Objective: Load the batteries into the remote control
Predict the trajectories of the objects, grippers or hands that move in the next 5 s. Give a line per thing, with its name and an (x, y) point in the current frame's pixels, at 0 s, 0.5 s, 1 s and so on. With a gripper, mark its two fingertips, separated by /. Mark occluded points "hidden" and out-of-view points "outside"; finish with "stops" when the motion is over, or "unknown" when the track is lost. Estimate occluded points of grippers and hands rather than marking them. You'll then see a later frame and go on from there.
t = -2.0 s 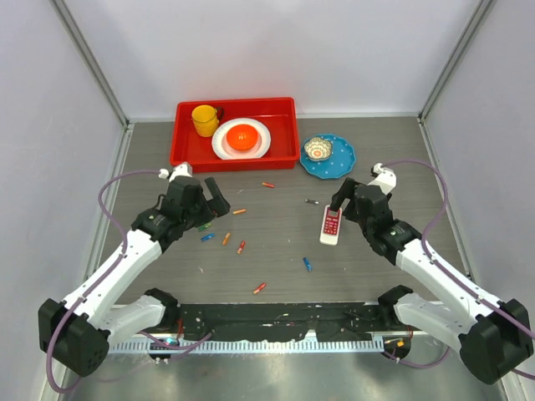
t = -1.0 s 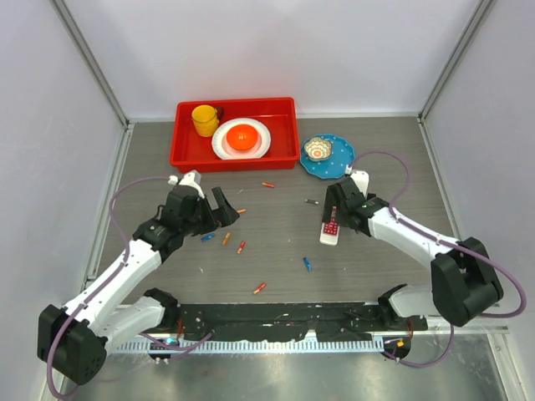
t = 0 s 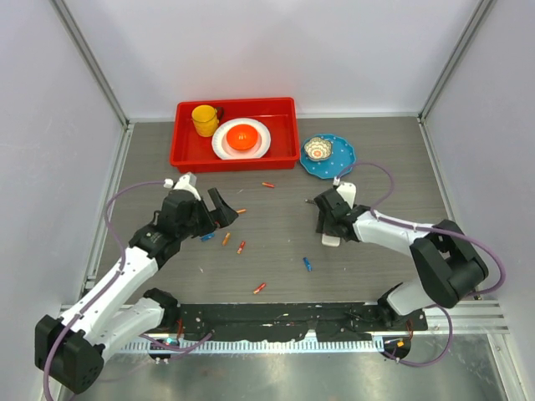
white and red remote control: (332, 226) (290, 223) (279, 233) (276, 233) (276, 233) (276, 233) (276, 233) (275, 234) (272, 235) (269, 225) (265, 205)
robot's left gripper: (212, 223)/(236, 213) (203, 220)/(226, 208) (200, 220)/(223, 207) (199, 220)/(223, 208) (246, 222)/(274, 222) (264, 221)/(291, 227) (266, 227)/(290, 234) (268, 228)/(290, 233) (270, 228)/(286, 231) (258, 203)/(272, 202) (261, 198)/(266, 196)
robot's right gripper: (323, 228)/(341, 230) (280, 224)/(298, 225) (271, 235)/(288, 237) (270, 229)/(297, 232) (314, 221)/(342, 224) (313, 226)/(341, 227) (313, 225)/(340, 227) (314, 226)/(341, 229) (315, 229)/(342, 232) (310, 220)/(336, 222) (283, 224)/(295, 223)

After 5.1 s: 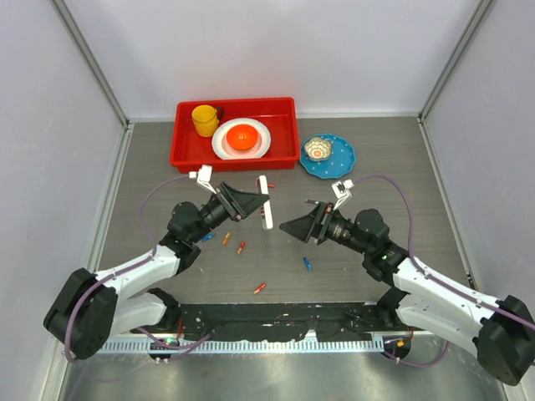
white and red remote control: (264, 202) (266, 200) (266, 201) (266, 202) (268, 207) (275, 218) (283, 225) (284, 221) stops
white battery cover: hidden hidden hidden hidden hidden (276, 229) hidden hidden hidden (289, 233) (290, 232)
robot's left gripper: (262, 196)/(267, 195) (265, 192)/(267, 193) (266, 194)/(267, 194) (267, 195)/(267, 195) (267, 196)/(268, 196) (256, 191)/(264, 191) (270, 210)/(285, 212) (247, 210)/(266, 207) (263, 212)/(278, 207) (280, 214)/(287, 212) (285, 211)/(288, 210)
robot's right gripper: (281, 225)/(292, 224) (275, 225)/(280, 222) (269, 224)/(273, 222) (264, 218)/(266, 217) (264, 221)/(264, 220) (276, 228)/(287, 220) (285, 242)/(301, 230) (287, 239)/(303, 227) (283, 242)/(298, 230) stops

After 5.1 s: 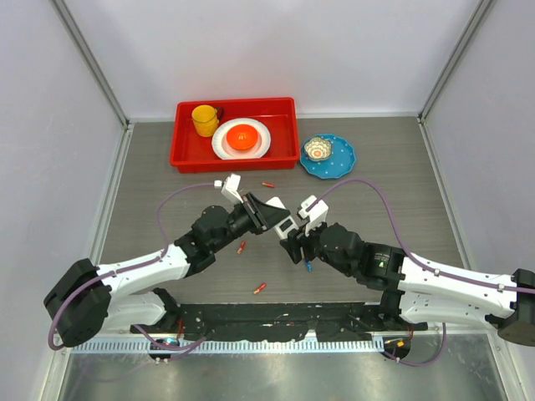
white and red remote control: (283, 220) (274, 219) (253, 211) stops
white battery cover: (290, 231) (283, 231) (265, 223) stops
robot's left gripper: (285, 211)/(288, 210) (275, 210)/(277, 209) (252, 199)/(255, 199) stops
robot's right gripper: (282, 241)/(298, 228) (278, 243)/(299, 226) (278, 235)/(299, 227) (276, 220)/(288, 224) (267, 224)/(276, 227) (267, 221)/(273, 224) stops

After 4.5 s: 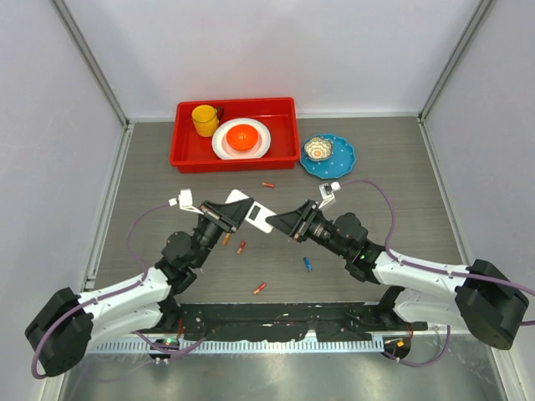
white and red remote control: (252, 211) (252, 212) (251, 213) (250, 212) (250, 211) (250, 211) (249, 211) (249, 211) (244, 210) (240, 211) (238, 214)
white battery cover: (266, 221) (265, 222) (265, 223) (264, 223) (263, 222) (264, 222) (265, 222) (268, 225) (287, 218) (301, 221) (308, 227)
robot's left gripper: (249, 198)/(251, 197) (250, 200)/(252, 199) (251, 200)/(253, 200) (251, 199)/(253, 199) (250, 199)/(253, 199) (249, 199)/(252, 199) (248, 198)/(251, 198) (248, 199)/(251, 199) (246, 198)/(248, 198) (236, 198)/(239, 197) (236, 202)/(239, 201)
robot's right gripper: (267, 219)/(270, 221) (268, 222)/(271, 224) (265, 222)/(270, 225) (263, 222)/(267, 224) (263, 221)/(267, 224) (265, 222)/(268, 225) (267, 223)/(269, 224) (269, 222)/(270, 223) (284, 221)/(284, 221) (309, 222)/(309, 222) (309, 224)/(310, 225)

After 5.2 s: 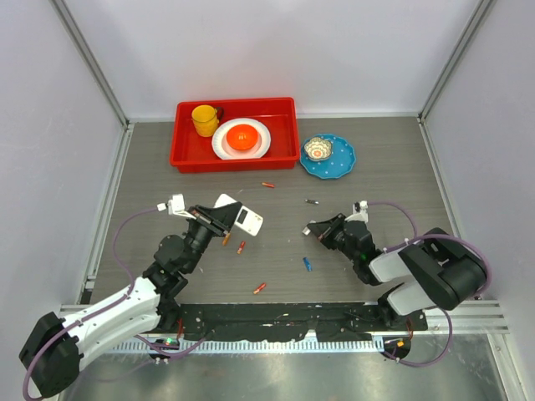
white and red remote control: (238, 215) (239, 215) (239, 215) (247, 216) (255, 217) (262, 220) stops
robot's left gripper: (237, 202)/(239, 202) (238, 203)/(240, 202) (238, 203)/(240, 202) (242, 206)/(245, 205) (252, 202)/(253, 202) (267, 215)/(266, 215) (270, 214)/(270, 214) (272, 212)/(272, 212) stops
robot's right gripper: (309, 226)/(310, 226) (308, 230)/(312, 234) (312, 231)/(320, 238) (310, 214)/(320, 216) (294, 230)/(305, 228) (294, 223)/(308, 220) (277, 234)/(284, 229) (271, 235)/(273, 232) (267, 235)/(269, 233) stops

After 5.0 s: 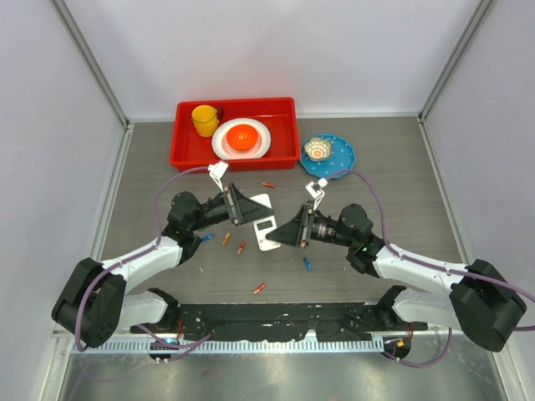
white and red remote control: (265, 222) (263, 221) (263, 221) (260, 220) (251, 218) (251, 226) (240, 230) (232, 233) (232, 236) (232, 239) (229, 230)
robot's left gripper: (273, 211)/(273, 211) (274, 215)/(274, 215) (275, 218)/(275, 218) (272, 215)/(273, 214) (258, 213)/(260, 212) (262, 221)/(263, 221) (252, 231)/(253, 232) (244, 226)/(244, 226) (241, 230)/(241, 232) (242, 231)/(242, 232) (235, 222)/(236, 221)
robot's right gripper: (267, 235)/(268, 235) (266, 234)/(267, 233) (267, 235)/(267, 234) (269, 240)/(273, 236) (289, 229)/(309, 225) (305, 223)/(331, 223) (283, 228)/(303, 223) (266, 249)/(285, 239) (270, 252)/(288, 242) (271, 255)/(287, 245) (267, 280)/(284, 263)

